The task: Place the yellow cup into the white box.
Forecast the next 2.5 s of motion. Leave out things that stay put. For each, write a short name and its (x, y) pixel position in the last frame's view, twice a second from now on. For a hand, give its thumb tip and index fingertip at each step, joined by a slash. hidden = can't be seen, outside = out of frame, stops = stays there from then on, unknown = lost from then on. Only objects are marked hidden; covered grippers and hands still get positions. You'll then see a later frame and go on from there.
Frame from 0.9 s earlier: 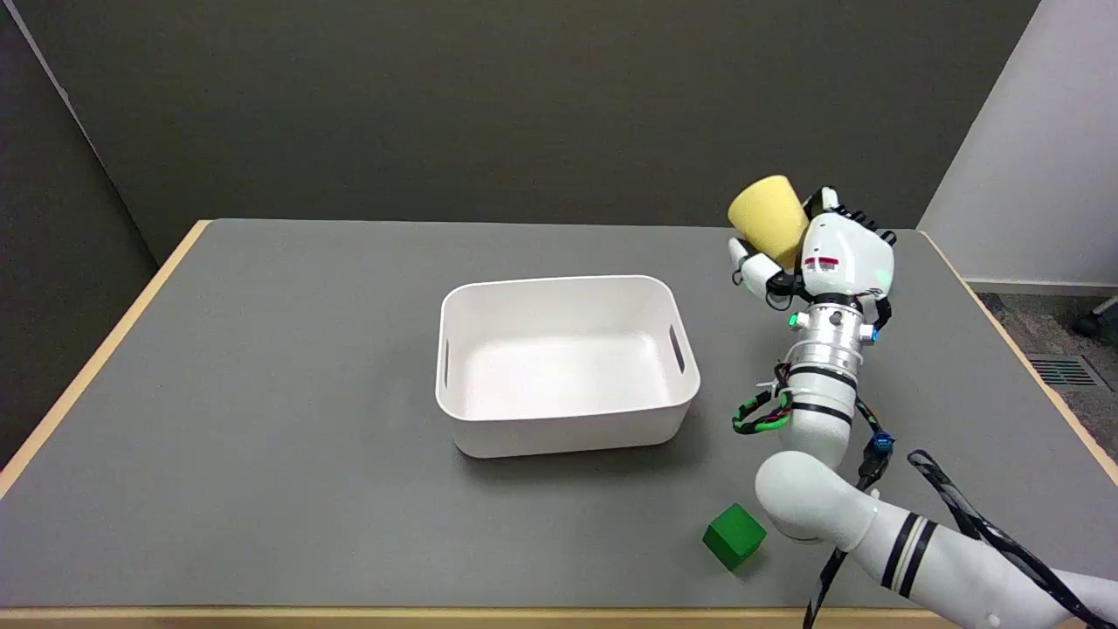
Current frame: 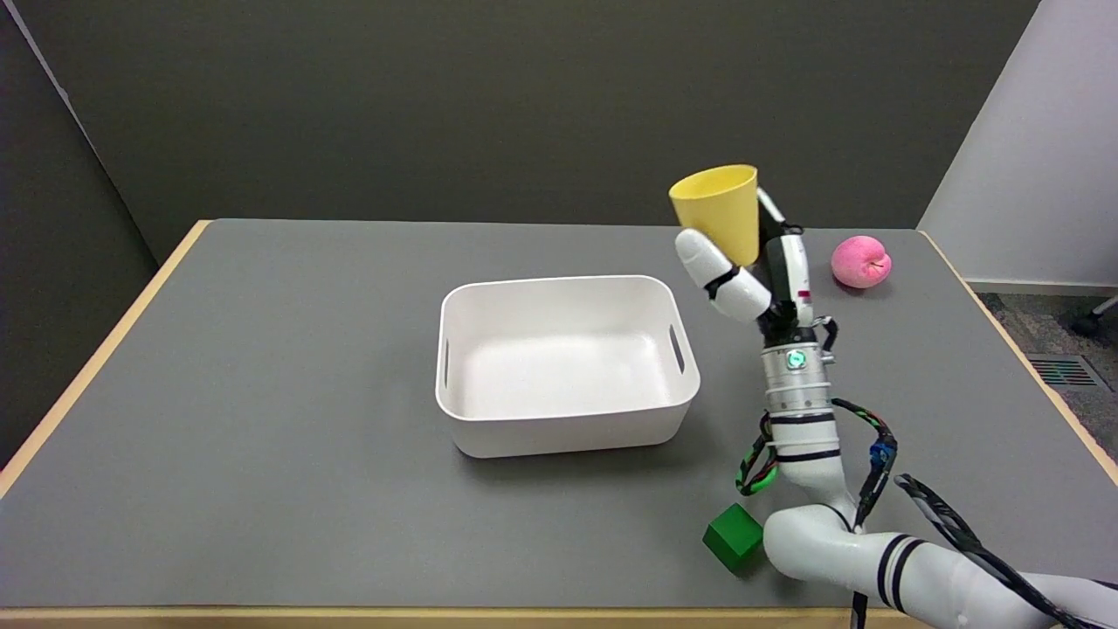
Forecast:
yellow cup: (720, 213) (674, 236) (606, 260) (575, 281) (558, 303) (541, 324)
white box: (566, 363) (566, 363) (562, 363) (543, 348) (540, 351) (537, 354)
white robot hand: (685, 236)/(753, 185) (653, 269)/(701, 222) (590, 295)/(624, 250) (564, 302)/(590, 269) (588, 261)/(609, 186) (612, 220)/(629, 102)

